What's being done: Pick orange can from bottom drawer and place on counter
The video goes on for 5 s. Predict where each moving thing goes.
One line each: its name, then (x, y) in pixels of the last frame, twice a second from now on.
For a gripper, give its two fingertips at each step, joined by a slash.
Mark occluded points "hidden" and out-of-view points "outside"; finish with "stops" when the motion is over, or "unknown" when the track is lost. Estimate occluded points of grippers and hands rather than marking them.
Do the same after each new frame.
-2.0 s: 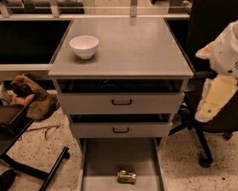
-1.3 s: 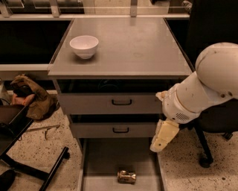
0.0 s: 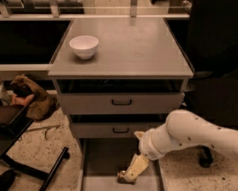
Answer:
robot gripper: (126, 179)/(135, 133) (123, 183)/(132, 139) (122, 184)/(131, 142) (118, 190)/(124, 160) (115, 190)/(121, 164) (113, 190)/(120, 162) (115, 190)/(123, 161) (117, 190)/(127, 162) (116, 190)/(128, 162) stops

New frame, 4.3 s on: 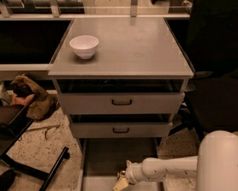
orange can: (126, 176) (126, 176) (126, 176) (126, 176) (126, 176) (127, 176) (127, 176) (127, 177) (125, 174) (122, 169) (119, 164)
robot gripper: (114, 190)/(127, 161) (115, 189)/(128, 161) (116, 189)/(130, 161) (117, 190)/(132, 163) (119, 190)/(133, 164) (119, 190)/(133, 164) (118, 190)/(132, 165) (118, 187)/(130, 166) (118, 182)/(128, 165) (117, 176)/(125, 162) (116, 169)/(122, 159)

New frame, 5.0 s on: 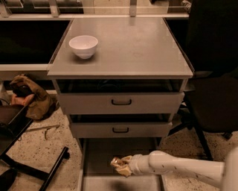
orange can: (119, 164) (117, 154) (115, 144) (111, 132) (105, 115) (104, 111) (99, 98) (96, 79) (96, 63) (98, 60) (104, 53)
robot gripper: (116, 169)/(122, 159) (114, 160)/(120, 149) (112, 150)/(118, 139) (109, 138)/(115, 126) (104, 122)/(109, 108) (103, 118)/(108, 103) (99, 105)/(103, 90) (97, 88)/(100, 70) (97, 72)/(100, 53) (99, 69)/(102, 51) (104, 62)/(108, 44)

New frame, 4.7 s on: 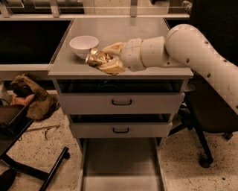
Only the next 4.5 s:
orange can: (99, 59) (107, 50) (111, 46) (113, 50) (115, 53) (114, 54) (115, 54) stops
robot gripper: (99, 68)/(103, 50) (106, 59)/(111, 41) (109, 54)/(115, 37) (112, 58)/(117, 42) (112, 61)/(118, 45) (112, 62)/(118, 46) (112, 62)/(118, 46) (113, 62)/(119, 45) (112, 62)/(119, 46) (111, 70)/(126, 36)

